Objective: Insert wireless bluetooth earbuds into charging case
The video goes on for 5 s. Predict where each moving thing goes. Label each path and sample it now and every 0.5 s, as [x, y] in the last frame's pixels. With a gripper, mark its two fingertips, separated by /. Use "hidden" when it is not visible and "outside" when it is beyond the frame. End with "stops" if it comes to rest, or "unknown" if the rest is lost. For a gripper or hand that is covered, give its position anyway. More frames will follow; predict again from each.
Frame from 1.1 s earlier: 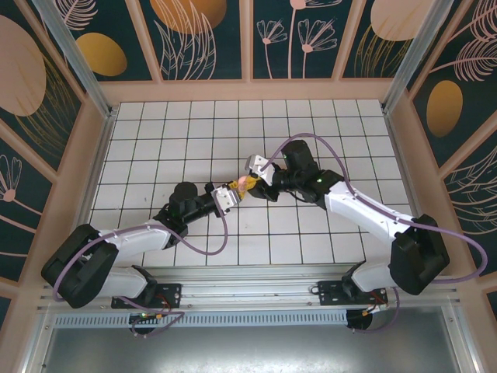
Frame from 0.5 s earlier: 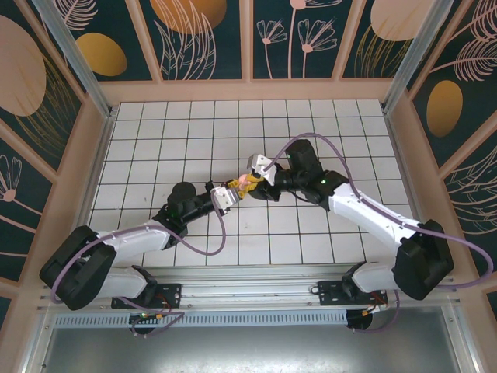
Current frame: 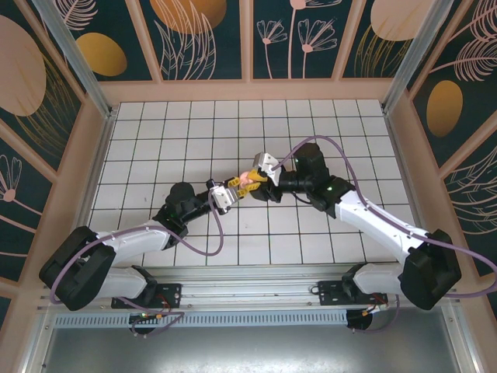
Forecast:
robot's right gripper: [245, 187]/[248, 177] [246, 183]/[249, 172] [256, 186]/[259, 176] [255, 191]/[258, 181] [252, 190]/[254, 184] [251, 191]/[252, 184] [261, 196]/[266, 175] [263, 192]/[264, 166] [258, 196]/[256, 171] [258, 201]/[255, 178] [264, 197]/[268, 176]

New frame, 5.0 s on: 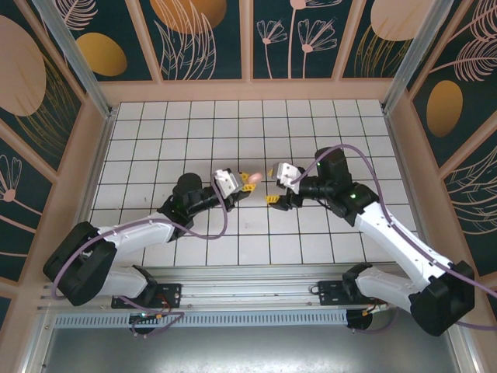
round pink charging case: [254, 180] [260, 183] [264, 186] [262, 187] [258, 191] stops
robot's left gripper: [252, 178]/[254, 182] [262, 175]/[265, 175] [263, 191]/[266, 191] [260, 190]/[264, 189] [255, 194]/[261, 192] [246, 195]/[255, 192] [161, 158]/[187, 147] [127, 183]/[155, 172] [120, 167]/[148, 157] [125, 174]/[152, 165] [125, 174]/[152, 165]
robot's right gripper: [264, 197]/[267, 176] [281, 178]/[295, 170] [285, 179]/[300, 175] [285, 180]/[300, 176] [285, 181]/[300, 177] [285, 182]/[301, 178] [313, 171]/[340, 170] [335, 176]/[362, 178] [334, 169]/[361, 171] stops

